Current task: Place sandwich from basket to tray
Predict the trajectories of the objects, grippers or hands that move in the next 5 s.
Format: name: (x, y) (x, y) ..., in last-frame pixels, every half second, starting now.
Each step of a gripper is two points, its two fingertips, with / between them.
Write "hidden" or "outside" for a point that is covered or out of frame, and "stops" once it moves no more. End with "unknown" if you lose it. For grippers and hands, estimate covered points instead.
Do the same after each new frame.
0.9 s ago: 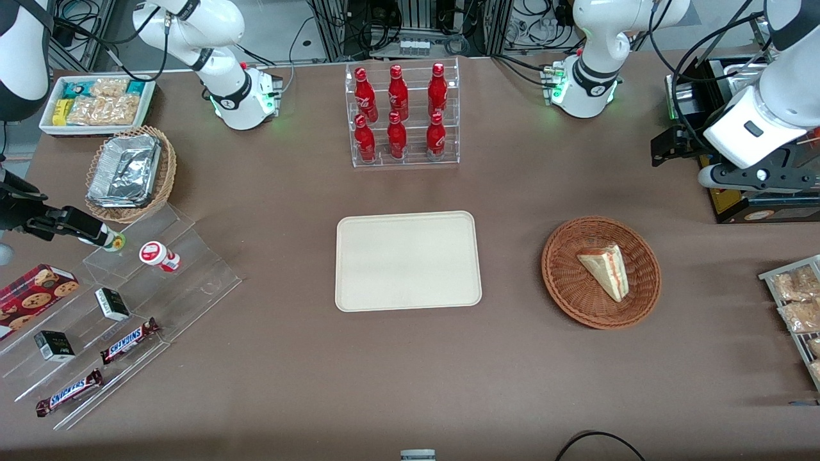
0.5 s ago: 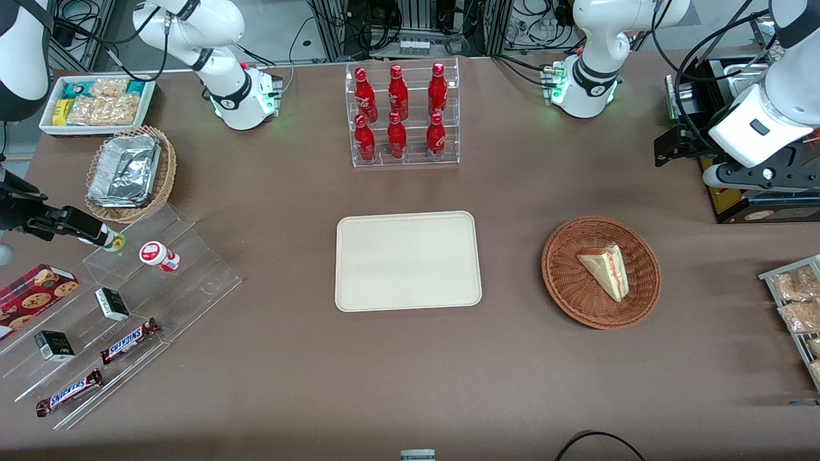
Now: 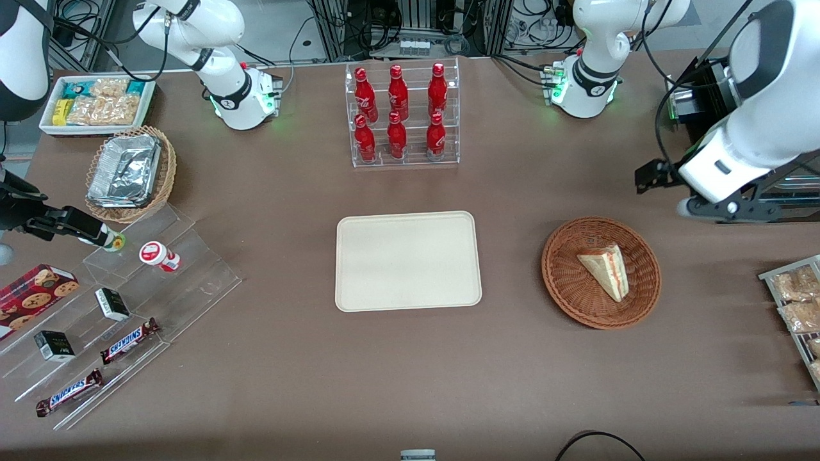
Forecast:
triangular sandwich: (606, 270) (606, 270) (606, 270) (606, 270) (606, 270) (606, 270) (606, 270) (605, 270) (566, 270) (526, 269) (471, 267)
gripper: (641, 189)/(690, 192) (619, 220)/(663, 223) (605, 239)/(645, 242) (602, 249)/(639, 243) (610, 263)/(636, 243) (602, 265)/(628, 245) (596, 269)/(621, 250) (602, 264)/(611, 257) (598, 253)/(603, 251) (535, 249)/(541, 248) (468, 251)/(474, 251)

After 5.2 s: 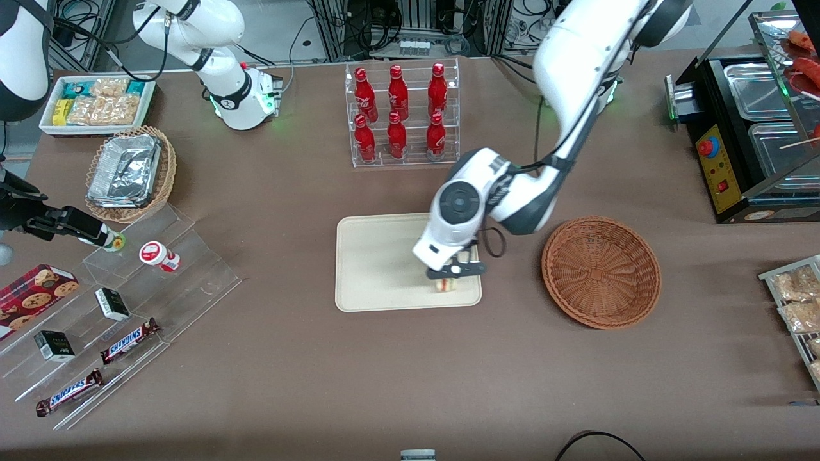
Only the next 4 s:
triangular sandwich: (443, 265) (414, 262) (409, 260) stops
gripper: (443, 250)/(449, 249) (411, 246)/(416, 245) (405, 246)/(411, 245) (399, 247)/(417, 244) (387, 246)/(422, 240) (402, 243)/(440, 237) (455, 252)/(495, 247) (513, 245)/(557, 245) (570, 222)/(616, 226)

